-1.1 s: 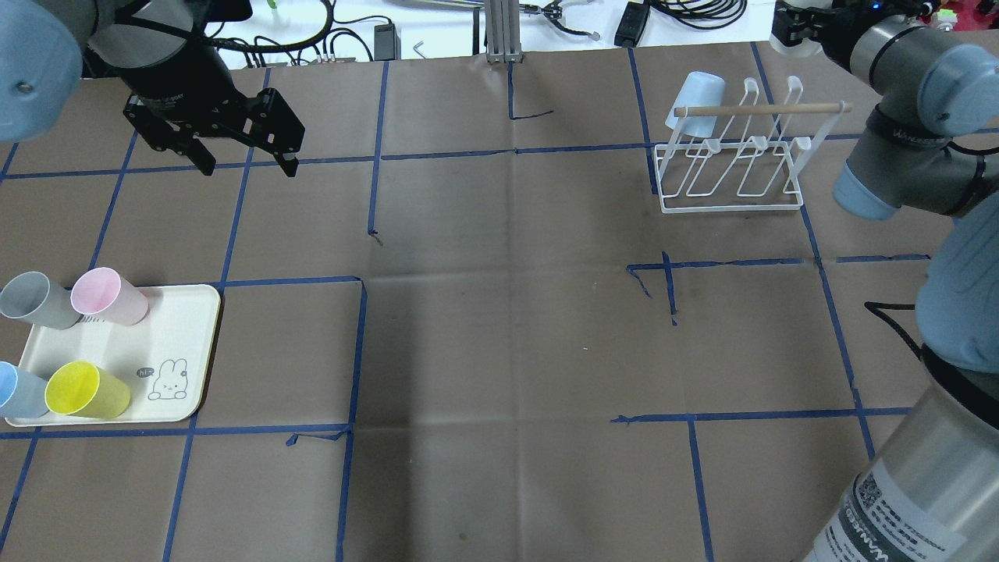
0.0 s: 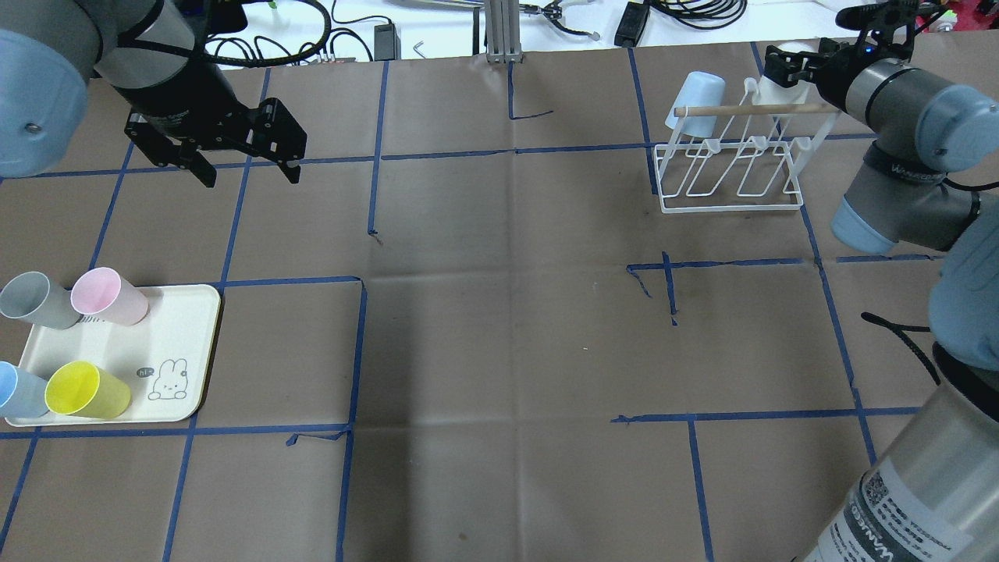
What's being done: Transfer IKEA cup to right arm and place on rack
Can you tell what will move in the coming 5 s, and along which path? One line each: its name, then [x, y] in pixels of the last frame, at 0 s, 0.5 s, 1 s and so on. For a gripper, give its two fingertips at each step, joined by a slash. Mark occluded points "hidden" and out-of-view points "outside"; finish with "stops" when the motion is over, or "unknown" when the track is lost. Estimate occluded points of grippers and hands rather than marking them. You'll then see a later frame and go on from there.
robot's right gripper: [773, 48]/[818, 41] [768, 48]/[824, 40] [764, 25]/[822, 15] [743, 19]/[803, 12] [698, 62]/[766, 54] [693, 145]/[771, 141] [721, 202]/[809, 206] [705, 192]/[791, 197] [663, 187]/[747, 187] [663, 191]/[747, 188] [661, 195]/[745, 193]

